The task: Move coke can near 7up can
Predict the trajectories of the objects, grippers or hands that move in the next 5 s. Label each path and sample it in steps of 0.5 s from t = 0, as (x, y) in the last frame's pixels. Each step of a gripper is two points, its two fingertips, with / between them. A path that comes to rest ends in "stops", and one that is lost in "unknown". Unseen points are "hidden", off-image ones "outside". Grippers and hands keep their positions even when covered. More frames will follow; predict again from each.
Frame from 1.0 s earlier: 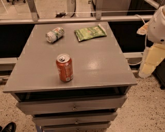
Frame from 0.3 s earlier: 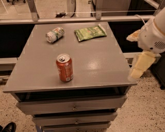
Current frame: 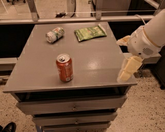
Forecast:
red coke can: (65, 68) (65, 68) (65, 68) (65, 68) (65, 68) (64, 67) (63, 64) (64, 58) (62, 52) (61, 40) (60, 27)
robot gripper: (119, 81)/(117, 43) (100, 82)/(99, 47) (86, 81)/(87, 49) (74, 79)/(79, 49) (67, 79)/(73, 51) (61, 76)/(68, 54) (57, 70)/(64, 56) (58, 64)/(66, 51) (57, 58)/(64, 45) (56, 45)/(62, 34) (56, 32)/(62, 21)

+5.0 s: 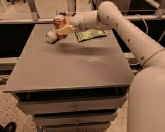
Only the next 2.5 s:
red coke can: (60, 27) (62, 28) (64, 30) (64, 31) stops
robot gripper: (56, 32)/(62, 21) (58, 32)/(63, 22) (59, 33)/(64, 24) (59, 34)/(65, 25) (60, 37)/(67, 25) (61, 40)/(71, 24)

